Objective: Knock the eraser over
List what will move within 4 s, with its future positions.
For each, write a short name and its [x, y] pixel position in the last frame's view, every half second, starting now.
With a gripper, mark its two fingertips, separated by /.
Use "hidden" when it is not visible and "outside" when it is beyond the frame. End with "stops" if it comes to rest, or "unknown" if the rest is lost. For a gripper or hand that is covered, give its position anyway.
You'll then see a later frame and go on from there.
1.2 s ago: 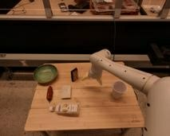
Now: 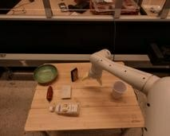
black rectangular eraser: [74, 75] [74, 75] [74, 75] [74, 75] [74, 75] [74, 75] [74, 75] [74, 74] [70, 74]
robot's right gripper: [99, 84]/[83, 81] [99, 84]/[83, 81] [98, 83]/[83, 80] [96, 77]/[90, 76] [94, 79]/[93, 79] [88, 79]/[87, 79] [80, 77]/[79, 77] [73, 74]/[72, 74] [70, 70]/[69, 70]

